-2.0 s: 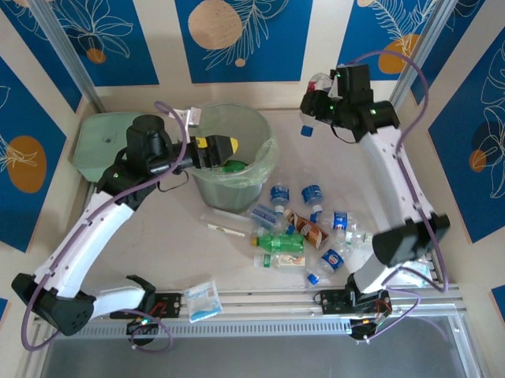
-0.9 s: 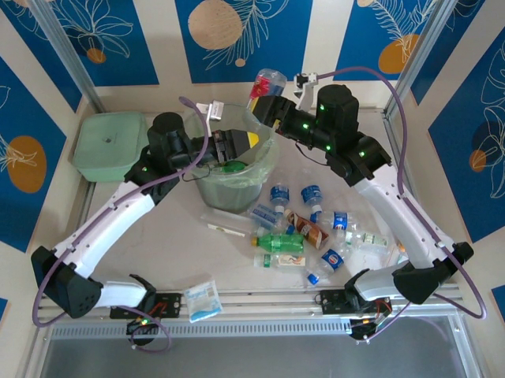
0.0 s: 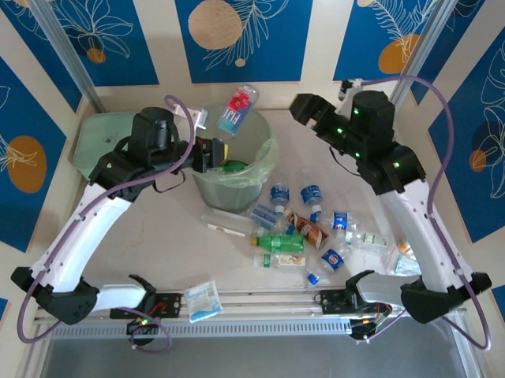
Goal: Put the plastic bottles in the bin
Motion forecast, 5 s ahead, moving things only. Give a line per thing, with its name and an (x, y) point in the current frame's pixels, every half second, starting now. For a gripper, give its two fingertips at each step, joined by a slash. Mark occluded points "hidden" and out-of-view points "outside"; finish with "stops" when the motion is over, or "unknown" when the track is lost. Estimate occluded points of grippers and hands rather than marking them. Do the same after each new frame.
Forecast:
clear bottle with red and blue label: (236, 113) (238, 128) hidden hidden hidden hidden hidden hidden hidden hidden hidden
robot's left gripper: (220, 147)/(227, 148) (218, 155)/(226, 157) (210, 152)/(225, 156) (202, 145)/(221, 150) (183, 165)/(201, 169) (187, 186)/(204, 189) (190, 193)/(206, 195) (198, 189)/(214, 191) (204, 188)/(220, 189) (204, 184)/(220, 187) (205, 184)/(221, 186)
robot's right gripper: (293, 103)/(314, 116) (309, 134)/(330, 147) (309, 135)/(330, 149) (309, 138)/(330, 152) (314, 155)/(338, 168) (307, 174)/(332, 185) (312, 189)/(340, 199) (340, 224)/(366, 238) (347, 236)/(369, 255) (334, 248)/(355, 264) (329, 242)/(346, 256)

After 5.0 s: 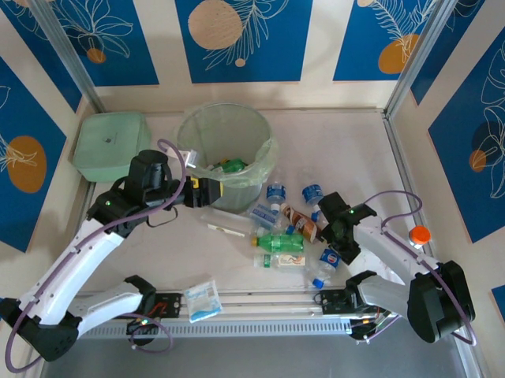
Pepsi bottle with blue cap: (329, 261) (328, 258) (323, 212) (278, 149) (247, 125) (224, 138) (209, 155) (216, 159) stops
robot's left gripper: (205, 184)/(221, 186) (203, 182)/(221, 185) (199, 179)/(218, 182) (202, 182)/(219, 184) (203, 184)/(220, 187) (202, 186)/(219, 189) (201, 189)/(219, 193) (219, 197)/(235, 205) (256, 224)/(273, 244) (288, 218)/(303, 239) (316, 191)/(340, 211)
robot's right gripper: (329, 242)/(346, 256) (329, 241)/(343, 252) (322, 190)/(338, 200) (280, 117)/(294, 124) (237, 98)/(251, 103) (225, 111)/(243, 116) (221, 118)/(244, 122) (282, 116)/(307, 123) (340, 168)/(362, 184) (358, 188)/(375, 208) (361, 191)/(377, 211)

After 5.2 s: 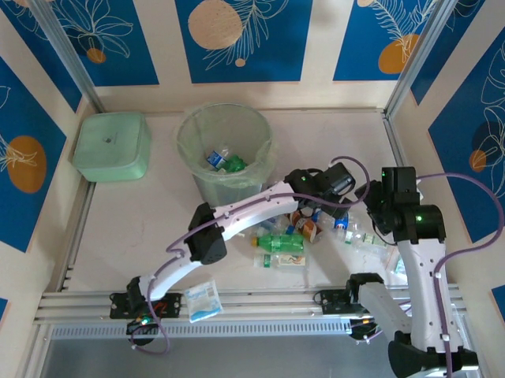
clear bottle with orange and white label: (282, 261) (282, 261) (282, 261) (282, 261) (282, 261) (282, 261) (283, 261) (286, 262) (286, 256) (267, 189) (236, 134)
robot's left gripper: (316, 191)/(341, 207) (298, 191)/(325, 200) (292, 206)/(318, 220) (255, 238)/(274, 260) (269, 248)/(283, 272) (274, 254)/(286, 278) (281, 255)/(291, 277) (283, 257)/(289, 274) (283, 256)/(289, 271) (275, 209)/(285, 228) (225, 117)/(244, 125)
robot's right gripper: (367, 194)/(383, 216) (376, 196)/(390, 218) (372, 194)/(387, 216) (363, 197)/(377, 218) (358, 199)/(372, 221) (357, 200)/(370, 222) (356, 202)/(369, 223) (356, 202)/(369, 223) (356, 201)/(369, 223) (356, 199)/(368, 220) (335, 209)/(351, 226)

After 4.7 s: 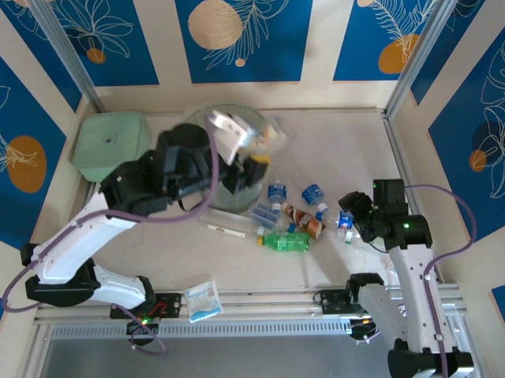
clear bottle with orange and white label: (254, 147) (223, 124) (220, 149) (216, 158) stops
clear bottle with green and white label: (366, 240) (366, 240) (366, 240) (366, 240) (366, 240) (366, 240) (364, 238) (361, 235) (359, 224) (331, 155) (267, 110)
robot's left gripper: (249, 145)/(267, 160) (218, 122)/(236, 128) (205, 130)/(228, 137) (186, 129)/(213, 136) (201, 185)/(221, 194) (209, 194)/(226, 203) (212, 196)/(229, 206) (212, 196)/(229, 206) (209, 194)/(228, 203) (200, 195)/(220, 203) (193, 198)/(214, 205)
robot's right gripper: (346, 205)/(360, 224) (333, 214)/(349, 231) (335, 216)/(351, 233) (339, 216)/(358, 233) (356, 227)/(375, 247) (366, 236)/(379, 259) (359, 225)/(373, 246) (356, 227)/(368, 242) (355, 217)/(367, 231) (330, 153)/(346, 164) (260, 110)/(278, 114)

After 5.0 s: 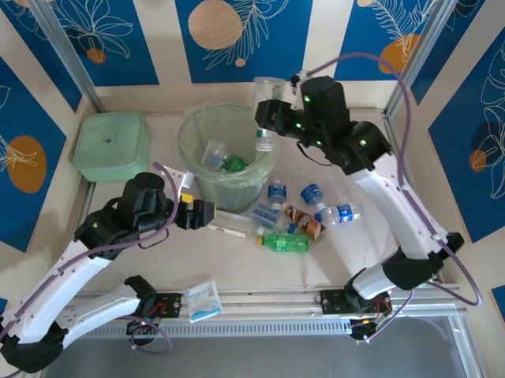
clear bottle with green and white label: (267, 110) (226, 125) (219, 156) (230, 163) stops
green bottle with yellow cap: (285, 242) (285, 242) (285, 242) (285, 242) (285, 242) (285, 242) (285, 243) (285, 244) (285, 245) (283, 248) (278, 253)
robot's left gripper: (193, 198)/(214, 205) (188, 200)/(210, 207) (184, 201)/(207, 208) (185, 202)/(207, 210) (212, 220)/(232, 235) (248, 238)/(264, 263) (279, 233)/(288, 257) (287, 237)/(294, 258) (288, 235)/(295, 258) (283, 238)/(289, 263) (278, 246)/(284, 268)
robot's right gripper: (261, 111)/(279, 114) (215, 123)/(235, 122) (204, 138)/(228, 134) (232, 132)/(259, 129) (310, 173)/(333, 183) (333, 196)/(352, 212) (343, 201)/(361, 219) (348, 201)/(365, 220) stops

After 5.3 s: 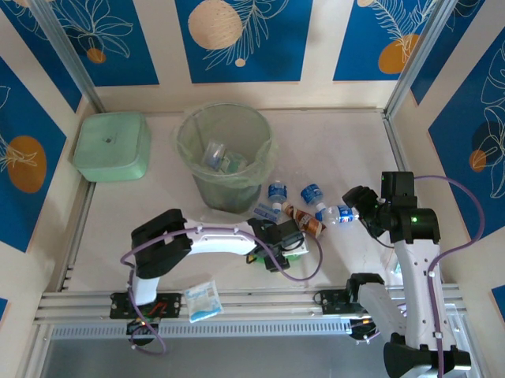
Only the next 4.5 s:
green bottle with yellow cap: (275, 254) (276, 235) (237, 124) (223, 128) (215, 147) (209, 160) stops
Pepsi bottle with blue cap: (339, 214) (339, 214) (339, 214) (339, 214) (339, 214) (339, 214) (339, 214) (340, 213) (342, 209) (344, 205)
robot's left gripper: (278, 247)/(282, 263) (283, 221)/(292, 241) (233, 112)/(254, 125) (217, 120)/(235, 128) (211, 124)/(234, 133) (199, 141)/(222, 152) (228, 201)/(245, 218) (233, 205)/(250, 221) (229, 204)/(246, 219) (218, 201)/(238, 215)
robot's right gripper: (351, 200)/(366, 220) (352, 200)/(368, 219) (343, 200)/(359, 218) (333, 203)/(351, 219) (338, 198)/(357, 214) (346, 201)/(364, 219) (339, 206)/(356, 223) (342, 205)/(358, 223) (342, 208)/(355, 223) (345, 201)/(357, 211)

